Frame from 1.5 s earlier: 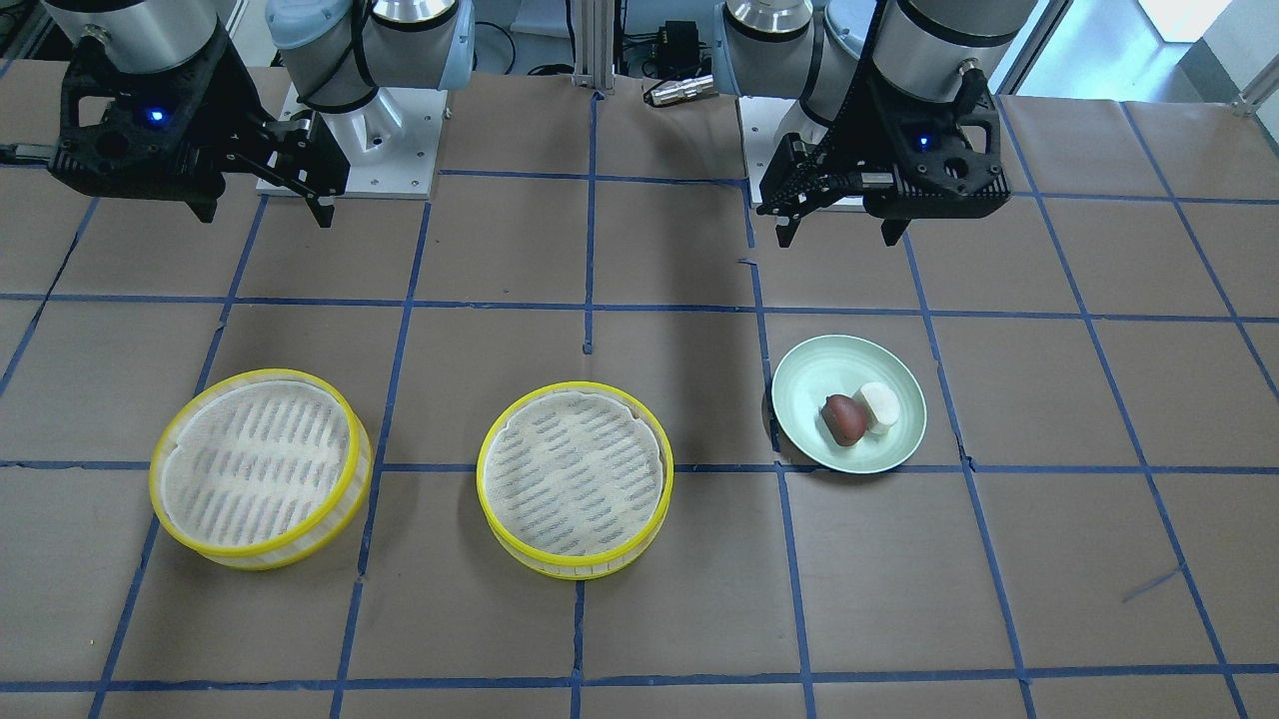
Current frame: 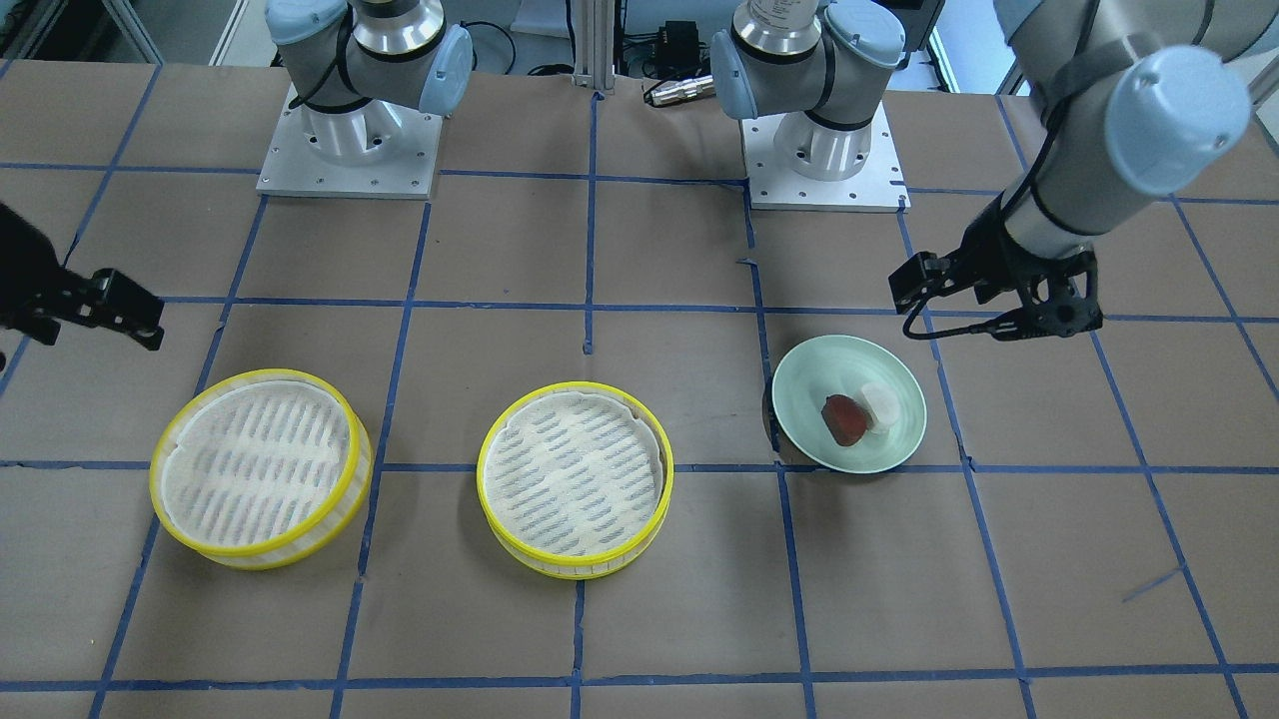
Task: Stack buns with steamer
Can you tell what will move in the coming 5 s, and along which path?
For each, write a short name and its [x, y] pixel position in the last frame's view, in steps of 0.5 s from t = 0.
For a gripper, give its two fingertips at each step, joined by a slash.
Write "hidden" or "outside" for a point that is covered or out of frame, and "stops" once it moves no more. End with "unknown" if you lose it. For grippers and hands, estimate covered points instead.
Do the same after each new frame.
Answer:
yellow-rimmed steamer tray: [260, 467] [260, 467] [260, 467] [257, 467] [254, 469] [251, 471] [248, 474] [270, 476] [326, 476] [381, 477] [466, 470]
white bun: [879, 405] [879, 405] [879, 405] [882, 407] [852, 411] [782, 418] [712, 425] [660, 445] [633, 481] [607, 518] hidden
robot's left gripper: [972, 297]/[899, 306] [923, 378]/[863, 385] [909, 392]/[853, 399] [888, 396]/[869, 397] [881, 400]/[880, 400] [888, 405]/[887, 405] [761, 417]/[761, 418] [643, 418]/[642, 418] [649, 401]/[617, 428] [753, 408]/[689, 432] [879, 420]/[812, 425]
robot's right gripper: [158, 342]/[62, 337] [126, 449]/[39, 450] [180, 462]/[104, 462] [191, 459]/[142, 459] [165, 465]/[158, 465] [140, 474]/[133, 474] [144, 468]/[136, 467] [166, 468]/[158, 468] [187, 465]/[180, 465] [283, 450]/[275, 449] [437, 430]/[431, 428]

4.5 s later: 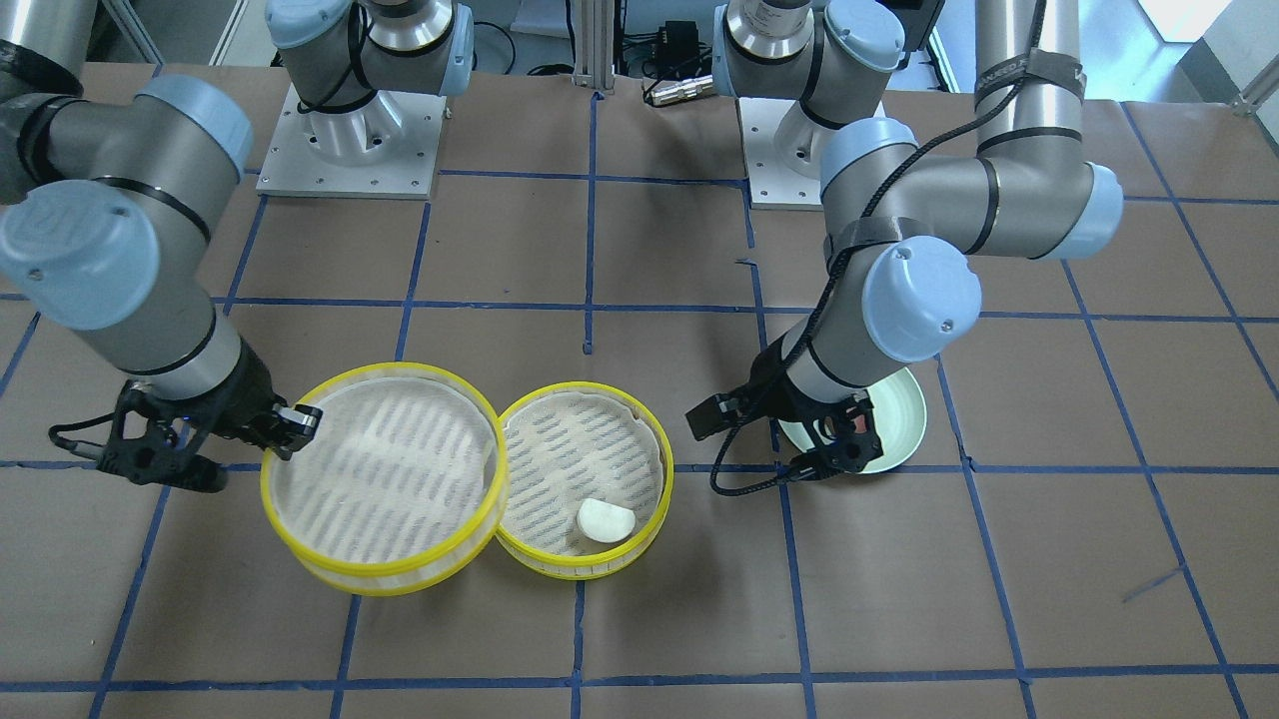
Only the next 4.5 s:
yellow-rimmed steamer tray: [384, 477] [469, 470] [555, 463] [570, 460] stops
brown bun: hidden hidden [845, 419] [857, 417] [835, 414] [767, 410] [702, 411] [650, 428] [598, 444] [564, 451]
robot's left gripper: [760, 409]/[695, 432] [882, 421]/[815, 426] [877, 425]/[823, 426] [860, 425]/[844, 426] [870, 413]/[861, 416] [830, 409]/[821, 414] [703, 419]/[697, 427] [645, 417]/[635, 430] [666, 392]/[623, 445] [701, 390]/[648, 437]
robot's right gripper: [289, 450]/[282, 448] [442, 429]/[436, 427] [480, 427]/[473, 425] [480, 426]/[473, 424] [479, 425]/[471, 423] [487, 426]/[467, 421] [481, 429]/[452, 421] [381, 368]/[307, 353] [395, 258]/[304, 251] [387, 233]/[292, 230]

